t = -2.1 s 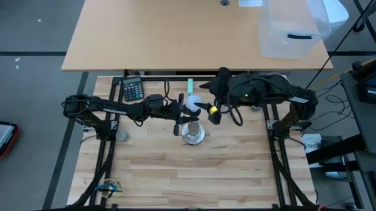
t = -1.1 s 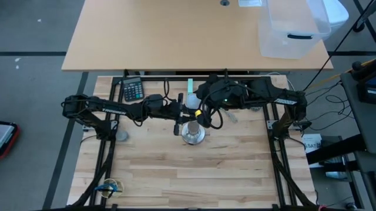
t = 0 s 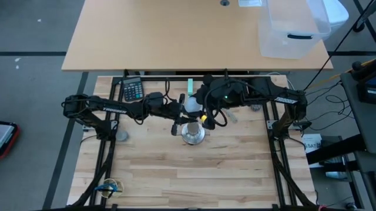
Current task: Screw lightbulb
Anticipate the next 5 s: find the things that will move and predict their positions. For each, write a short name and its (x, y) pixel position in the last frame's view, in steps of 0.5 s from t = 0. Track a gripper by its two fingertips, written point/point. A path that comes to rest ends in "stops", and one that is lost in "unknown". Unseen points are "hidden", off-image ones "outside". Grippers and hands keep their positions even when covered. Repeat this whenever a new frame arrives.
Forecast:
white lightbulb: (193, 104) (192, 105) (192, 108) (192, 111) (191, 113) (188, 113) (189, 112) (192, 105) (193, 100) (194, 95) (195, 93)
silver lamp base with black socket: (193, 126) (192, 126) (191, 128) (188, 130) (185, 132) (184, 132) (184, 132) (188, 129) (191, 125) (192, 120) (193, 118)
robot's left gripper: (198, 120)/(197, 123) (197, 122)/(196, 125) (195, 125)/(194, 128) (192, 129)/(190, 131) (190, 131)/(188, 134) (189, 129)/(187, 132) (191, 126)/(189, 129) (194, 121)/(193, 124) (198, 109)/(198, 112) (198, 105)/(198, 108) (198, 105)/(198, 108)
robot's right gripper: (190, 113)/(191, 100) (192, 113)/(189, 100) (193, 115)/(188, 103) (196, 117)/(188, 106) (196, 119)/(187, 108) (190, 118)/(182, 103) (188, 120)/(181, 103) (189, 115)/(185, 95) (188, 106)/(192, 86) (189, 104)/(199, 88) (194, 108)/(208, 96)

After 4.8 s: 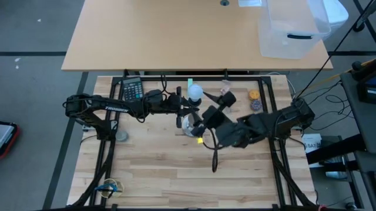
white lightbulb: (195, 93) (195, 93) (195, 92) (194, 91) (194, 91) (194, 92) (191, 93) (189, 94) (187, 96) stops
robot's right gripper: (191, 106)/(204, 93) (197, 107)/(213, 98) (193, 103)/(208, 95) (188, 96)/(202, 87) (187, 93)/(201, 85) (188, 93)/(199, 86) (186, 95)/(196, 87) (184, 100)/(192, 90) (182, 107)/(188, 95) (184, 108)/(187, 96) (188, 108)/(189, 96)

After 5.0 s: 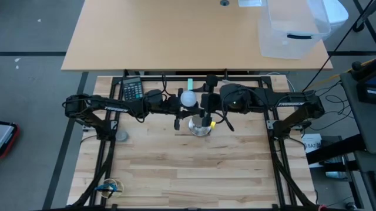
robot's right gripper: (188, 108)/(189, 96) (191, 110)/(191, 97) (196, 110)/(194, 98) (201, 104)/(202, 93) (212, 103)/(215, 92) (204, 118)/(207, 107) (205, 135)/(209, 125) (209, 135)/(214, 126) (211, 127)/(217, 118) (210, 124)/(216, 115) (214, 123)/(219, 113)

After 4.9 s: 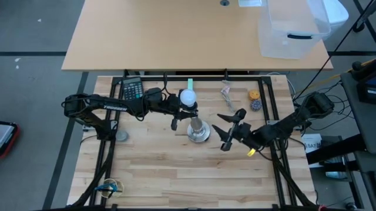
white lightbulb: (188, 98) (188, 96) (188, 96) (188, 96) (188, 96) (188, 95) (187, 94) (187, 96) (186, 97) (188, 98) (193, 104)
robot's right gripper: (213, 124)/(217, 115) (213, 118)/(219, 108) (207, 115)/(215, 105) (204, 112)/(212, 101) (190, 107)/(198, 95) (185, 100)/(195, 89) (184, 99)/(192, 87) (186, 103)/(191, 93) (193, 104)/(198, 94) (193, 111)/(199, 96) (196, 113)/(203, 98)

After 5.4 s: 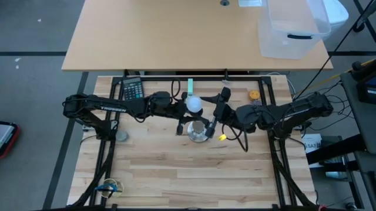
robot's right gripper: (193, 112)/(199, 98) (190, 110)/(196, 96) (191, 112)/(194, 99) (198, 106)/(199, 94) (195, 109)/(196, 93) (197, 116)/(200, 99) (196, 117)/(205, 103) (190, 111)/(204, 102) (191, 102)/(205, 94) (191, 100)/(203, 93) (189, 107)/(199, 98)

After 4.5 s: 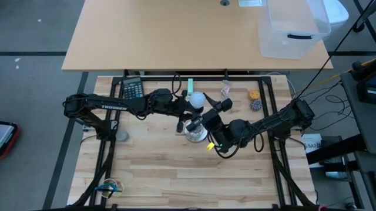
robot's right gripper: (191, 100)/(203, 93) (189, 107)/(199, 98) (187, 108)/(193, 96) (196, 106)/(198, 93) (196, 102)/(196, 91) (197, 102)/(200, 88) (201, 118)/(204, 104) (192, 132)/(195, 120) (182, 155)/(185, 144) (175, 158)/(180, 147) (183, 135)/(191, 126)

